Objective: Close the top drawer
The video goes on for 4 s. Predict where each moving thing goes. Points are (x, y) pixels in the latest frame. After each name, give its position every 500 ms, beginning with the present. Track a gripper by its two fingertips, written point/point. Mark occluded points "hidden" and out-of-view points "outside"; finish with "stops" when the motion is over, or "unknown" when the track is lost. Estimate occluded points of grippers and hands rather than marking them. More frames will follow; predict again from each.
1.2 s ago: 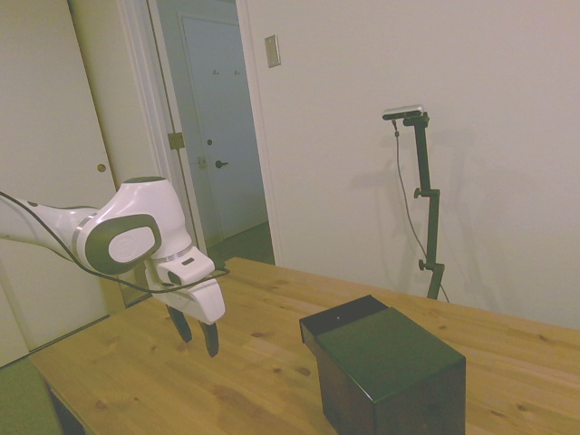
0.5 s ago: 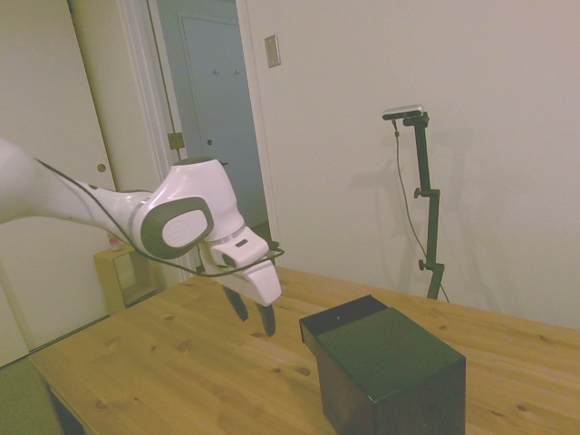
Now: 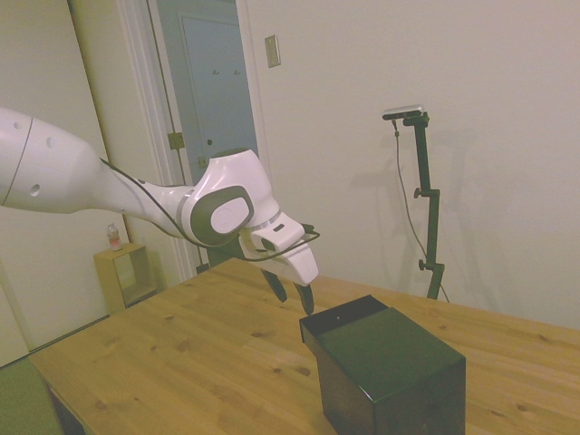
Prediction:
black top drawer: (359, 336) (359, 336) (359, 336) (359, 336) (359, 337) (364, 343) (376, 351) (383, 355) (383, 355)
gripper: (309, 311)/(285, 299) (317, 309)/(298, 294) (317, 310)/(304, 298) (322, 314)/(317, 309) (314, 318)/(314, 318) (313, 325)/(313, 325) (316, 334)/(316, 334) (319, 336)/(319, 336) (318, 321)/(318, 321)

